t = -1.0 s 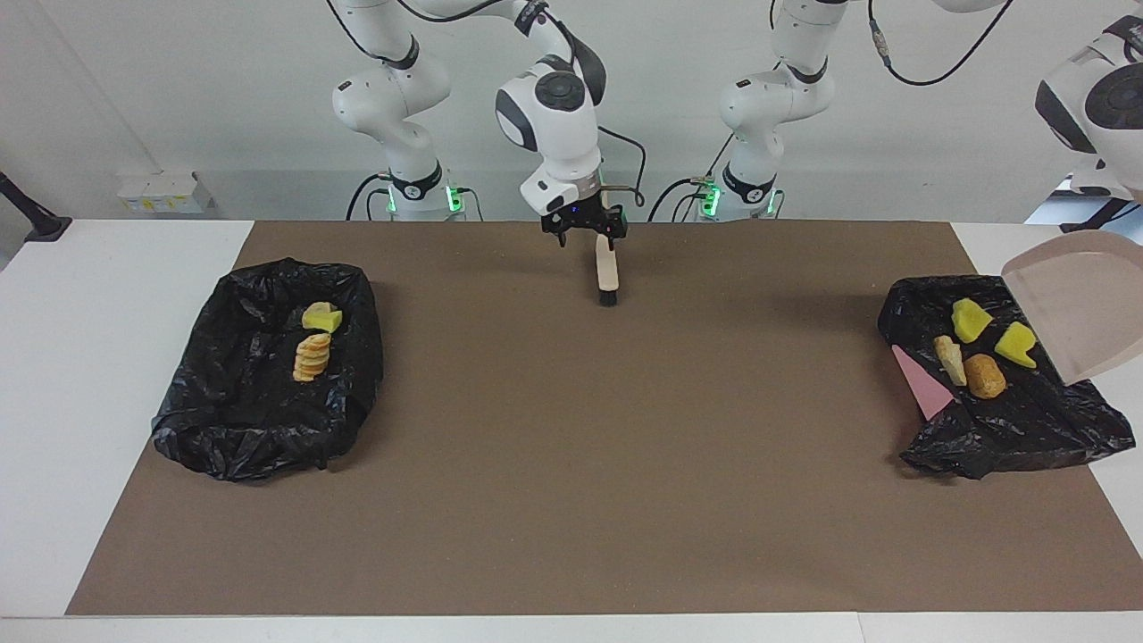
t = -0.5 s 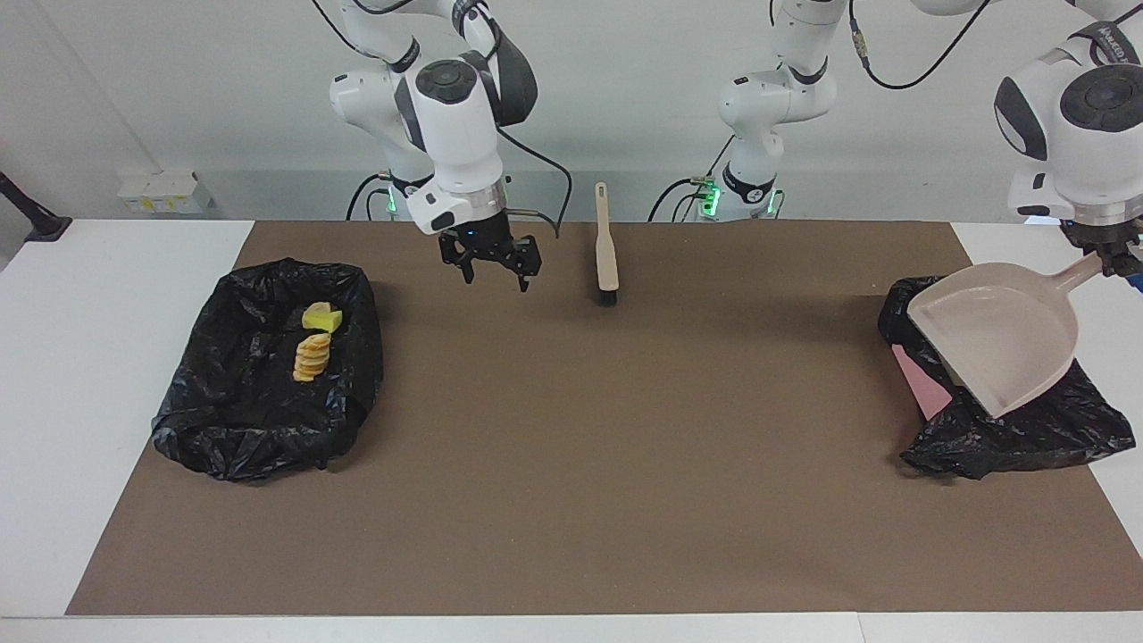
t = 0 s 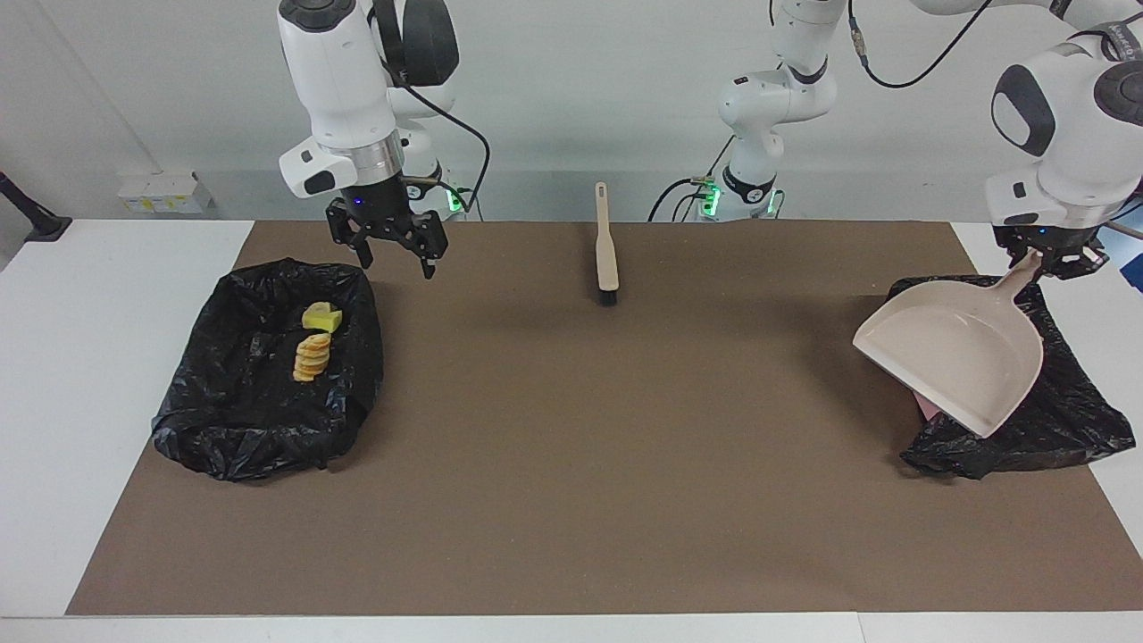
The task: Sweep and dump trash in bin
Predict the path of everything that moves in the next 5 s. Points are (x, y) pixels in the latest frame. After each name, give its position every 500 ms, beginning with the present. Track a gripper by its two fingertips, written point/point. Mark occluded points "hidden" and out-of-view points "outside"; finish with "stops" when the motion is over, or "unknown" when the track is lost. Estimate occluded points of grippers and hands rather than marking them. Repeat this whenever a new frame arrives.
beige dustpan: (955, 348) (887, 362) (795, 364) (719, 377) (655, 401) (618, 414) stops
robot's left gripper: (1014, 265)/(1034, 275) (909, 277)/(930, 283) (781, 274)/(800, 277) (708, 288)/(726, 291) (647, 323)/(664, 325) (611, 337)/(641, 340) (649, 342)/(699, 341) (751, 340)/(805, 342) (844, 321)/(900, 323) (892, 306)/(948, 306) (880, 282)/(939, 283)
robot's right gripper: (369, 265)/(426, 274) (337, 232)/(397, 245) (315, 220)/(374, 236) (308, 224)/(368, 237) (302, 226)/(362, 240) (294, 224)/(356, 236) (291, 220)/(354, 231) (286, 215)/(348, 227) (292, 212)/(355, 223) (288, 207)/(350, 218) (281, 207)/(343, 218)

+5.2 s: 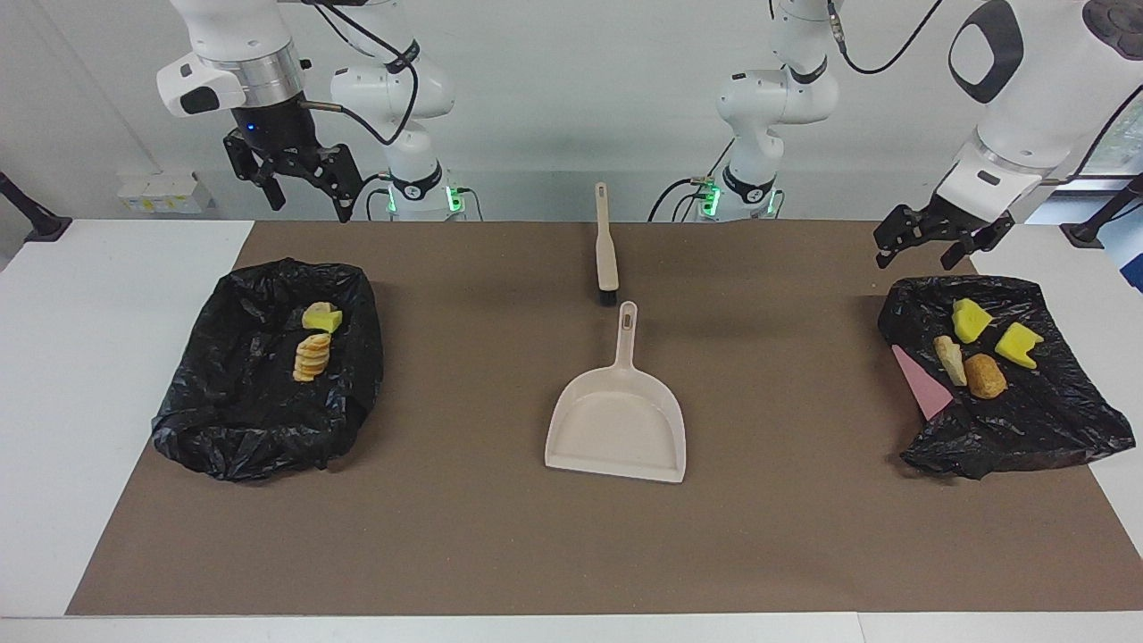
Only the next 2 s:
robot's left gripper: (885, 264)/(945, 264) (890, 243)/(952, 244) stops

